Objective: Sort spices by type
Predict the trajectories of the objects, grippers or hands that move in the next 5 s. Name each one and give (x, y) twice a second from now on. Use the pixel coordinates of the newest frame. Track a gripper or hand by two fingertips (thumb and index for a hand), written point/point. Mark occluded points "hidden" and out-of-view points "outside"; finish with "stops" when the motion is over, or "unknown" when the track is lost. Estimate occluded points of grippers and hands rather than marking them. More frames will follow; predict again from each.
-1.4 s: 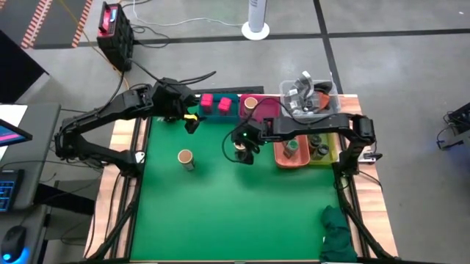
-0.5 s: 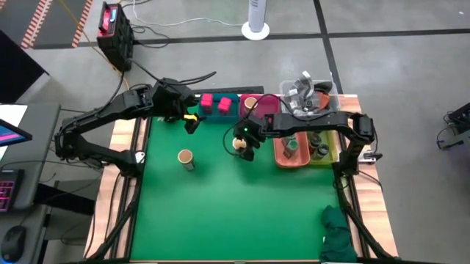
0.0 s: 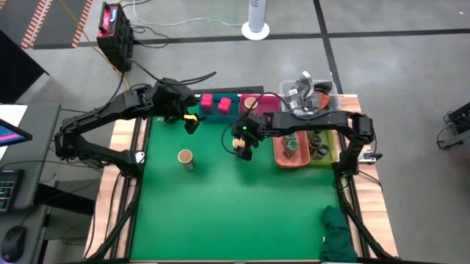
spice jar with tan lid: (239, 147) (241, 142) (244, 137) (248, 129) (254, 119) (259, 109) stops
spice jar with tan lid: (187, 160) (187, 160) (187, 160) (187, 160) (187, 160) (187, 160) (187, 160) (187, 160) (187, 160) (191, 162) (198, 162)
robot's left gripper: (198, 105)/(206, 117) (197, 106)/(205, 118) (194, 107)/(202, 120) (196, 106)/(203, 119) (196, 106)/(203, 120) (197, 105)/(205, 118) (193, 112)/(200, 125) (183, 147)/(189, 159) (183, 151)/(188, 166) (187, 154)/(191, 170) (196, 159)/(198, 170)
robot's right gripper: (233, 150)/(238, 132) (235, 155)/(239, 139) (235, 154)/(238, 142) (251, 129)/(258, 118) (257, 106)/(267, 99) (255, 109)/(264, 101) (254, 114)/(264, 103) (261, 104)/(273, 92) (265, 119)/(277, 107) (260, 131)/(273, 118) (260, 136)/(273, 124)

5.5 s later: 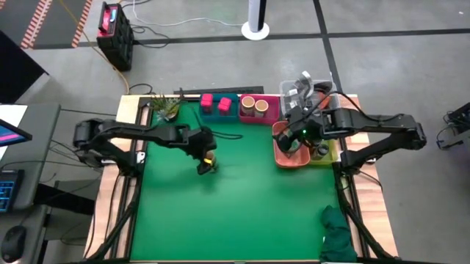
spice jar with tan lid: (211, 161) (236, 152) (247, 149) (247, 150) stops
robot's left gripper: (211, 155)/(214, 166) (239, 145)/(241, 157) (248, 145)/(250, 156) (246, 145)/(249, 158) (247, 145)/(249, 159) (247, 139)/(250, 153) (238, 133)/(241, 148) (229, 127)/(233, 143) (213, 120)/(222, 134) (205, 106)/(215, 119) (204, 108)/(213, 121)
robot's right gripper: (272, 137)/(286, 127) (282, 142)/(298, 133) (284, 147)/(301, 138) (284, 146)/(301, 137) (283, 145)/(299, 136) (283, 146)/(299, 136) (281, 160)/(294, 147) (267, 168)/(276, 151) (252, 157)/(256, 138) (238, 157)/(241, 138) (241, 158)/(243, 140)

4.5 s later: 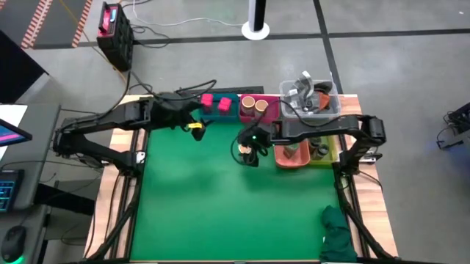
spice jar with tan lid: (245, 152) (246, 153) (246, 154) (251, 139) (258, 112) (260, 103) (258, 101) stops
robot's left gripper: (205, 106)/(215, 119) (204, 108)/(213, 121) (203, 108)/(213, 121) (199, 108)/(208, 120) (203, 126)/(211, 139) (206, 124)/(214, 137) (207, 127)/(215, 140) (206, 125)/(214, 138) (194, 115)/(201, 128) (177, 120)/(182, 128) (169, 120)/(173, 126)
robot's right gripper: (238, 157)/(241, 138) (241, 158)/(243, 140) (243, 162)/(244, 145) (242, 146)/(245, 133) (257, 115)/(266, 107) (263, 108)/(273, 100) (260, 112)/(270, 103) (260, 111)/(271, 101) (264, 115)/(273, 107) (279, 131)/(285, 125) (302, 134)/(307, 128)

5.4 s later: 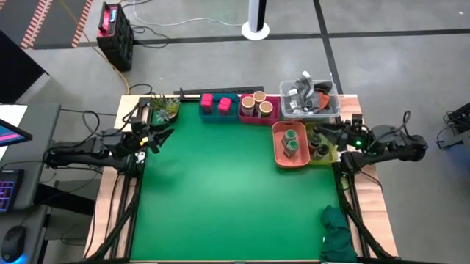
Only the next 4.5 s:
human hand: outside outside outside outside outside outside (1, 258)/(13, 250) (1, 236)/(10, 225) (1, 236)/(10, 224) (1, 241)/(11, 229)
robot's left gripper: (171, 124)/(175, 129) (176, 129)/(179, 134) (180, 135)/(184, 139) (180, 139)/(184, 144) (177, 141)/(183, 148) stops
robot's right gripper: (317, 129)/(320, 124) (304, 136)/(306, 132) (307, 130)/(305, 126) (299, 139)/(298, 136) (296, 142)/(297, 138) stops

